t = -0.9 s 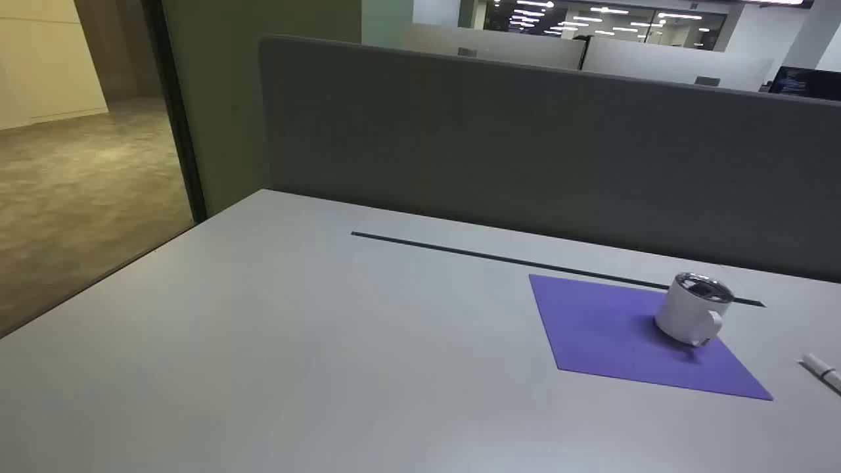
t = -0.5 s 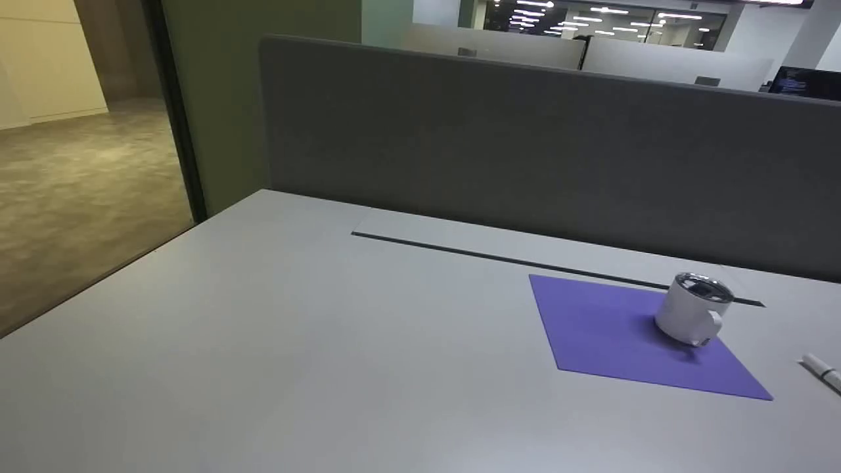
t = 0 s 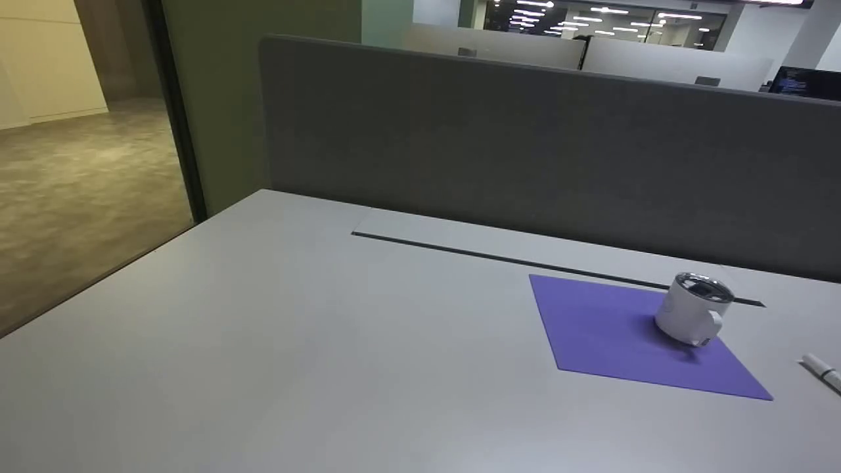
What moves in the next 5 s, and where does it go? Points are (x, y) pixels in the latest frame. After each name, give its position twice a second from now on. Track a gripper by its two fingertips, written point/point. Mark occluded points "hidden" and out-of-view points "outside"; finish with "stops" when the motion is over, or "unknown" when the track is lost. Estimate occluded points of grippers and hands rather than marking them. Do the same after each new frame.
black robot gripper: outside outside outside outside outside outside outside (758, 244)/(764, 247) (741, 256)/(747, 260) (724, 269)/(730, 272) (715, 279)/(722, 282)

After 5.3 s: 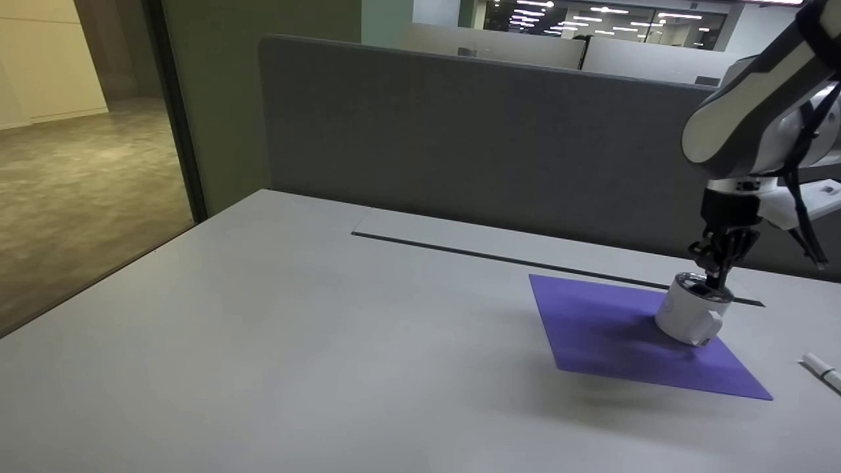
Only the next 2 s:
black robot gripper: (710, 285)/(716, 289) (702, 289)/(709, 292) (722, 268)/(729, 271) (745, 245)/(752, 248) (761, 229)/(769, 231)

